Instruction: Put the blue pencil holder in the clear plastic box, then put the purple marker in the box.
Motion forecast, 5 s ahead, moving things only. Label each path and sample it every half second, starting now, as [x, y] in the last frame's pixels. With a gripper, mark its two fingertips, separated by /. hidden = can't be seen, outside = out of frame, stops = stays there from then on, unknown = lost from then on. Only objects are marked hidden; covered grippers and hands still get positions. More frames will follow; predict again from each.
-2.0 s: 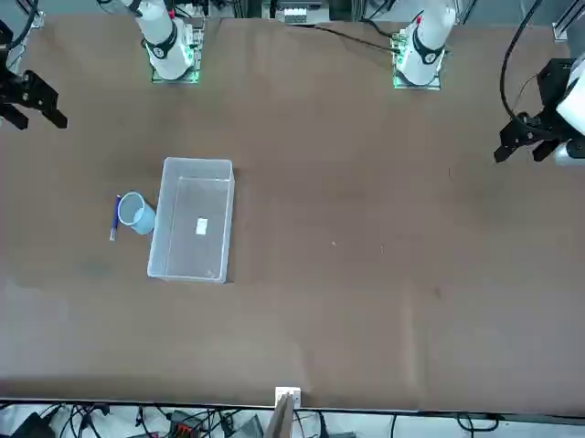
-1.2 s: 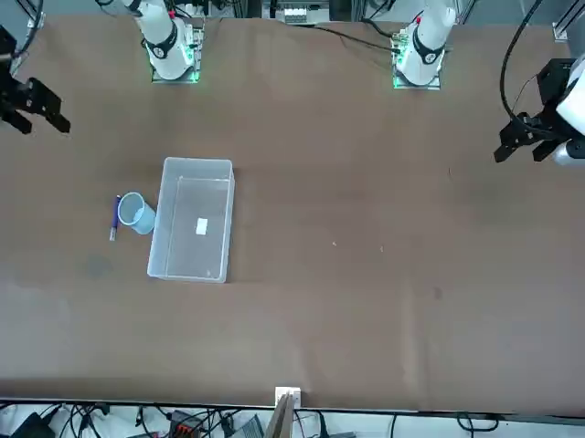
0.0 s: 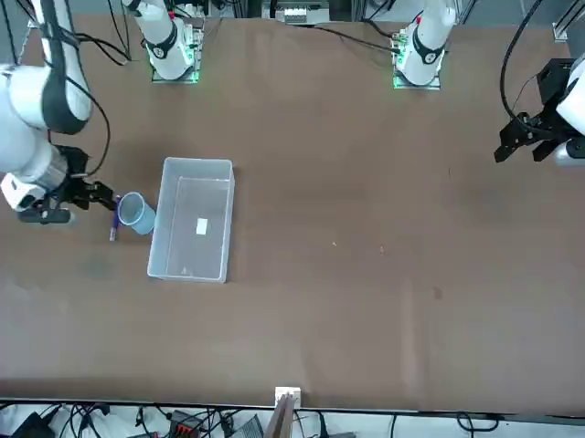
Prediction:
blue pencil holder cup: [136, 213] [136, 213] [136, 213] [136, 214] [131, 214] [120, 207] [140, 201] [183, 206] [200, 216] [208, 221] [209, 223]
left gripper: [114, 207]/[86, 207] [128, 209]/[103, 209] [133, 212]/[110, 212] [130, 215]/[117, 214] [123, 214]/[117, 214] [112, 206]/[106, 205] [133, 201]/[127, 200] [176, 206]/[171, 205] [194, 216]/[188, 215] [203, 222]/[198, 221] [205, 224]/[199, 223]

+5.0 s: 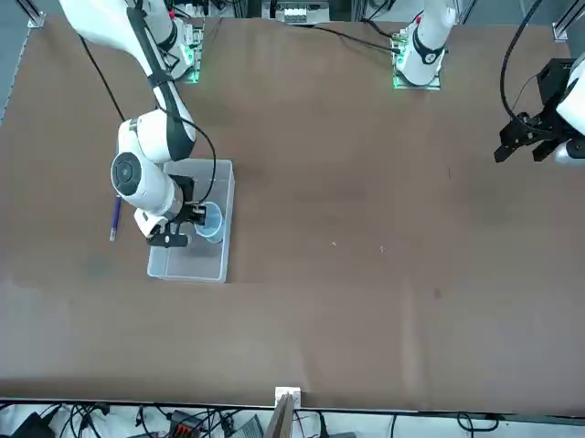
left gripper: [205, 224]/[199, 223] [205, 224]/[199, 224] [207, 226]/[200, 225] [192, 223]/[185, 222] [177, 219]/[169, 218] [133, 219]/[123, 219] [122, 222]/[113, 221] stops

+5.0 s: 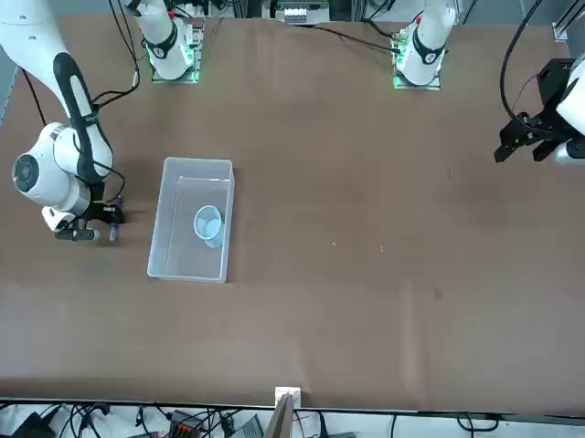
purple marker: [115, 218] [115, 219] [110, 217] [94, 207] [122, 207] [165, 211] [180, 215] [183, 217] [185, 220] stops
left gripper: [123, 222]/[113, 221] [121, 223]/[114, 222] [116, 221]/[110, 220] [101, 211]/[94, 210] [129, 211]/[122, 210] [171, 215]/[165, 215] [187, 218]/[180, 218] [189, 221]/[183, 221] [191, 224]/[185, 223] stops

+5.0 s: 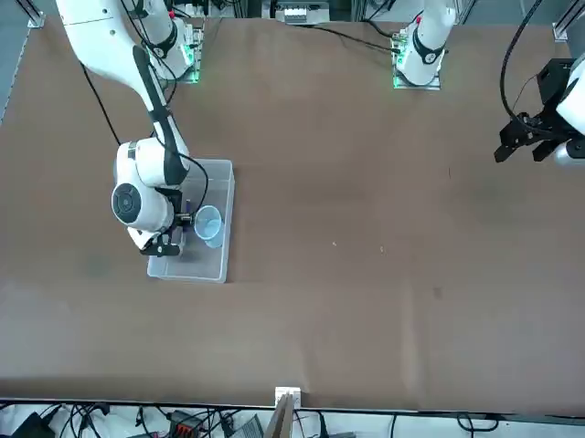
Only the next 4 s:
left gripper: [194, 224]/[184, 224] [193, 228]/[183, 227] [190, 232]/[181, 231] [167, 224]/[157, 223] [139, 214]/[107, 212] [111, 195]/[74, 195] [90, 173]/[52, 172] [75, 150]/[37, 148] [68, 139]/[29, 136]

